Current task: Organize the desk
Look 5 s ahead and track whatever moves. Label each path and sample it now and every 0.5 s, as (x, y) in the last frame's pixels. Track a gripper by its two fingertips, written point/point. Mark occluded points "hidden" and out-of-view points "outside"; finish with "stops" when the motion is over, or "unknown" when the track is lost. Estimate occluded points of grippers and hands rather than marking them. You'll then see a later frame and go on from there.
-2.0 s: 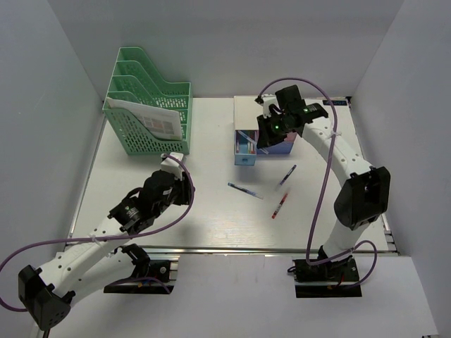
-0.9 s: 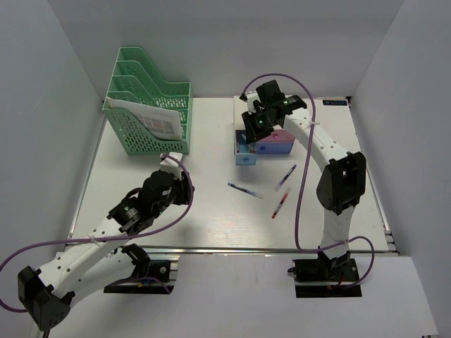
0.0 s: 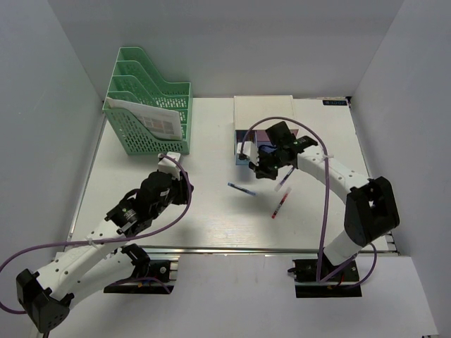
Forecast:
small light blue drawer: (245, 148) (245, 141) (244, 133) stops
robot's left gripper: (181, 184)/(192, 186) (181, 184)/(192, 186) (180, 183)/(191, 186) (180, 183)/(191, 185) (179, 183)/(191, 185) (179, 183)/(191, 185) (181, 183)/(192, 186) (216, 186)/(231, 186) (195, 173)/(209, 175) (148, 190)/(163, 190) (149, 193)/(165, 193)
robot's right gripper: (256, 177)/(256, 177) (250, 150)/(250, 150) (250, 136)/(250, 136) (249, 133)/(249, 133) (263, 157)/(269, 152) (258, 171)/(267, 168) (257, 172)/(270, 170) (275, 160)/(281, 159) (268, 174)/(278, 178) (264, 155)/(269, 161) (258, 152)/(262, 156)

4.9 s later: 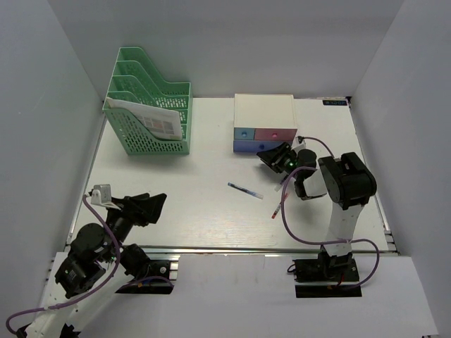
small light blue drawer: (244, 133) (244, 133) (244, 133) (245, 132) (249, 134) (252, 137) stops
wide blue drawer: (264, 145) (264, 145) (264, 145) (264, 144) (267, 146) (271, 152) (272, 156) stops
robot's left gripper: (149, 193)/(164, 193) (150, 193)/(166, 194) (150, 193)/(166, 194) (150, 193)/(166, 194) (150, 193)/(166, 194) (151, 193)/(167, 194) (152, 193)/(167, 195) (152, 193)/(168, 195) (159, 191)/(175, 194) (186, 178)/(195, 182) (178, 179)/(192, 185)
robot's right gripper: (258, 152)/(262, 157) (258, 150)/(261, 155) (257, 147)/(260, 152) (259, 145)/(261, 149) (263, 144)/(264, 146) (269, 154)/(270, 156) (269, 165)/(271, 166) (264, 167)/(270, 172) (258, 169)/(266, 166) (283, 180)/(283, 177) (289, 193)/(286, 185)

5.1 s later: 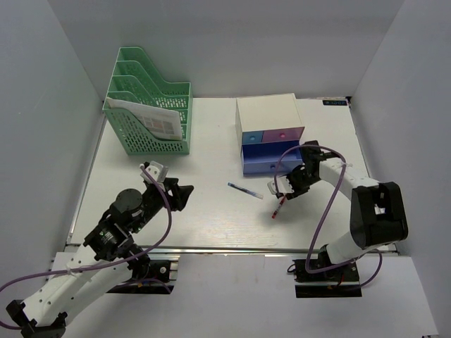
dark blue pen: hidden hidden hidden hidden (280, 177) (272, 163) (270, 159) stops
robot's right gripper: (289, 193)/(285, 185) (284, 183)/(281, 176) (285, 185)/(281, 179) (284, 185)/(282, 183) (273, 191)/(272, 190) (263, 161)/(263, 160) (267, 159)/(270, 139) (269, 176)/(268, 157) (285, 214)/(279, 203) (282, 214)/(277, 207) (276, 202)/(272, 195)

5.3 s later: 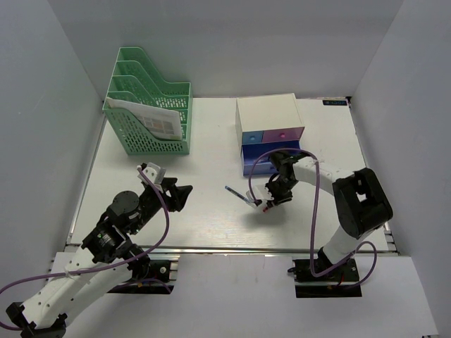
red pen: (277, 200) (271, 180) hidden hidden hidden (272, 161) stops
blue pen with clear cap: (241, 197) (241, 197) (241, 197) (241, 197) (241, 197) (241, 197) (242, 195) (243, 196) (240, 201) (257, 167) (264, 158)
robot's left gripper: (177, 178)/(191, 185) (177, 178)/(191, 185) (178, 178)/(192, 185) (178, 179)/(192, 185) (223, 198)/(225, 201) (229, 199)/(232, 213) (238, 183)/(239, 199) (243, 191)/(243, 196) (236, 202)/(236, 203) (257, 160)/(257, 161) (261, 149)/(263, 155)
robot's right gripper: (276, 205)/(272, 199) (272, 198)/(272, 198) (269, 155)/(269, 154) (258, 160)/(261, 144) (265, 160)/(265, 160) (282, 159)/(289, 151) (282, 161)/(289, 153) (283, 161)/(290, 151) (284, 160)/(290, 152) (295, 154)/(295, 154) (295, 151)/(299, 148)

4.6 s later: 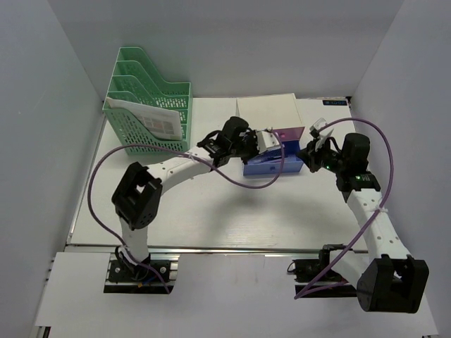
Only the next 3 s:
wide blue drawer: (273, 158) (273, 158) (273, 158) (273, 157) (272, 152) (270, 146) (270, 144)
robot's left gripper: (262, 151)/(262, 153) (262, 146)/(265, 153) (227, 153)/(233, 158) (191, 169)/(212, 180) (181, 163)/(204, 174) stops
robot's right gripper: (296, 152)/(296, 152) (294, 152)/(298, 148) (282, 178)/(282, 178) (281, 168)/(281, 168) (279, 158)/(279, 158) (264, 145)/(264, 145) (262, 158)/(270, 139)

